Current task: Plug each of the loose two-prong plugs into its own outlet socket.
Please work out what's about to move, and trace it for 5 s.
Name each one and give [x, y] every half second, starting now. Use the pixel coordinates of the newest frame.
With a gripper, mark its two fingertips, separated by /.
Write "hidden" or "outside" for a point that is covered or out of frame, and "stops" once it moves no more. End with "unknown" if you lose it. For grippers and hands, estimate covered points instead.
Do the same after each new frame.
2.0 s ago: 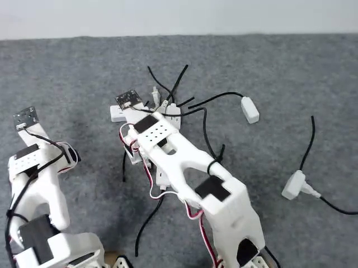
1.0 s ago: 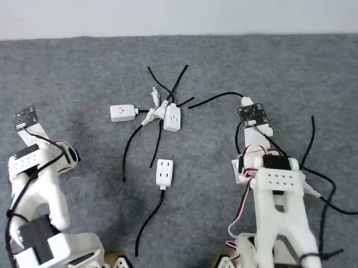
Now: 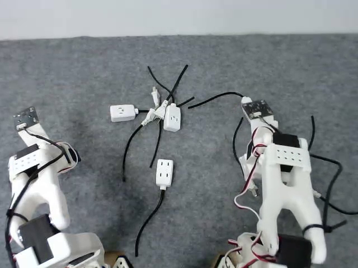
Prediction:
white two-prong plug with black cord: [242, 161] [240, 160] [239, 161] [238, 162] [238, 162] [214, 154] [185, 144] [168, 158] [165, 164] hidden hidden
left gripper: [72, 163]/[78, 160] [72, 163]/[78, 160] [72, 163]/[78, 160] [72, 163]/[78, 160] [72, 163]/[78, 160] [81, 162]/[87, 161] [92, 161]/[98, 162] [118, 174]/[123, 178] [124, 181]/[128, 187] [116, 175]/[121, 179] [110, 169]/[117, 172]
right gripper: [247, 183]/[254, 180] [244, 186]/[253, 184] [239, 188]/[251, 185] [236, 189]/[249, 186] [237, 186]/[246, 184] [218, 180]/[226, 177] [194, 173]/[201, 169] [175, 178]/[181, 172] [170, 181]/[176, 175] [173, 174]/[180, 170] [169, 172]/[176, 169]

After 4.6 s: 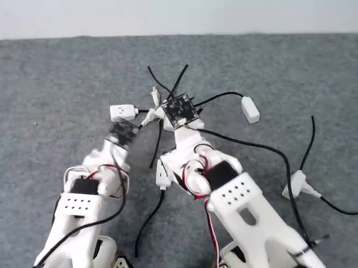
white two-prong plug with black cord: hidden hidden hidden hidden [164, 156] [163, 154] [208, 133] [243, 121] [252, 123] [258, 124] [265, 126]
white outlet socket with black cord: [158, 191] [158, 191] [158, 191] [158, 193] [157, 198] [164, 201] [201, 188] [231, 177] [246, 175] [257, 173] [258, 174]
white outlet socket with black cord: [238, 106] [238, 106] [238, 106] [238, 106] [238, 106] [238, 106] [238, 106] [238, 106] [238, 106] [238, 106] [242, 96]
left gripper: [114, 173]/[120, 176] [109, 169]/[116, 171] [106, 166]/[113, 167] [105, 165]/[112, 167] [102, 163]/[109, 164] [98, 159]/[105, 160] [96, 156]/[103, 157] [98, 155]/[105, 157] [100, 154]/[107, 156] stops
right gripper: [173, 172]/[181, 168] [168, 172]/[175, 169] [164, 173]/[172, 169] [163, 175]/[170, 172] [158, 180]/[165, 176] [157, 182]/[164, 178] [195, 165]/[202, 162] [227, 146]/[236, 144] [239, 134]/[250, 131] [247, 121]/[262, 118] [248, 108]/[261, 104]

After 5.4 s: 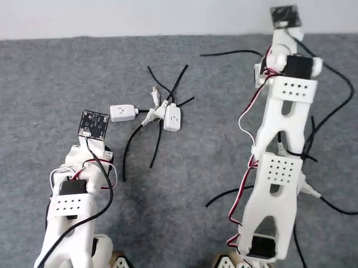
white two-prong plug with black cord: [277, 133] [261, 131] [257, 131] stops
white outlet socket with black cord: [261, 180] [259, 172] stops
white outlet socket with black cord: [256, 64] [264, 49] [213, 113] [185, 166] [182, 174] [183, 177] [189, 180] [200, 166] [197, 164] [194, 166] [190, 170]
right gripper: [264, 82]/[278, 79] [272, 72]/[287, 71] [225, 132]/[239, 129] [197, 179]/[210, 175] [191, 182]/[204, 178] [193, 181]/[207, 177] [201, 181]/[214, 176] [204, 180]/[217, 174] [202, 184]/[212, 175] [198, 189]/[207, 176] [196, 189]/[206, 178]

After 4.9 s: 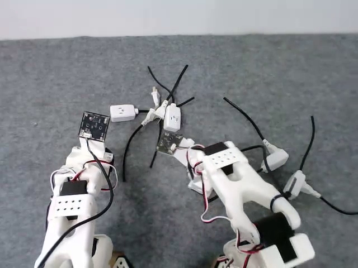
white outlet socket with black cord: [191, 170] [183, 170] [174, 171] [167, 171] [165, 171] [157, 174] [146, 177] [135, 178] [130, 179] stops
left gripper: [102, 155]/[110, 156] [117, 162]/[134, 160] [132, 170]/[157, 163] [146, 178]/[178, 168] [151, 184]/[182, 179] [145, 183]/[166, 183] [135, 185]/[152, 187] [124, 187]/[141, 189] [120, 188]/[137, 189] stops
right gripper: [196, 190]/[205, 179] [199, 182]/[210, 173] [203, 173]/[216, 167] [206, 166]/[220, 163] [210, 166]/[222, 164] [208, 168]/[221, 165] [195, 166]/[207, 163] [166, 152]/[180, 149] [155, 127]/[170, 125] [158, 115]/[174, 114] [159, 118]/[173, 117]

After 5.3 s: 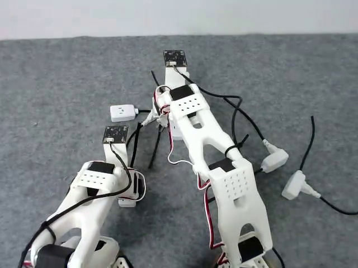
white two-prong plug with black cord: [170, 104] [170, 104] [160, 108] [169, 132] [171, 137] [176, 153] [180, 155] [180, 156] [179, 156] [177, 157] [183, 160]
white outlet socket with black cord: [174, 115] [177, 117] hidden hidden hidden [181, 118] stops
left gripper: [120, 188]/[137, 189] [120, 188]/[137, 189] [120, 188]/[137, 189] [119, 189]/[137, 190] [120, 190]/[164, 195] [114, 191]/[158, 192] stops
right gripper: [160, 119]/[172, 118] [160, 119]/[169, 119] [159, 119]/[167, 118] [167, 145]/[176, 143] [169, 149]/[178, 146] [174, 162]/[183, 159] [179, 165]/[189, 161] [178, 165]/[189, 161] [176, 166]/[187, 162] [174, 171]/[183, 166] [185, 174]/[196, 169]

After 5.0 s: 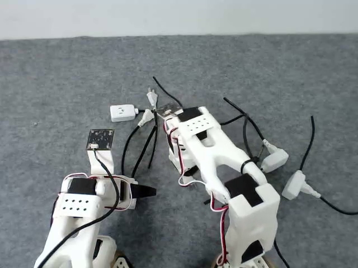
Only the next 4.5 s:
white outlet socket with black cord: [134, 180] [134, 180] [134, 180] [134, 180] [134, 180] [135, 181] [138, 181] [143, 181] [148, 181] [146, 181]
white two-prong plug with black cord: [183, 160] [180, 162] [180, 162] [180, 158] [158, 132] [135, 140] hidden hidden hidden [215, 137]
left gripper: [113, 191]/[156, 192] [113, 191]/[156, 192] [113, 191]/[156, 192] [109, 186]/[140, 185] [106, 178]/[118, 178] [109, 185]/[116, 187] [111, 195]/[118, 199] [109, 189]/[118, 191] [116, 187]/[125, 189] [141, 190]/[150, 193]
right gripper: [185, 174]/[196, 169] [179, 171]/[190, 166] [180, 174]/[190, 169] [181, 168]/[190, 163] [167, 161]/[175, 157] [149, 176]/[155, 170] [146, 177]/[153, 172] [145, 175]/[152, 171] [159, 168]/[167, 166] [199, 149]/[207, 149]

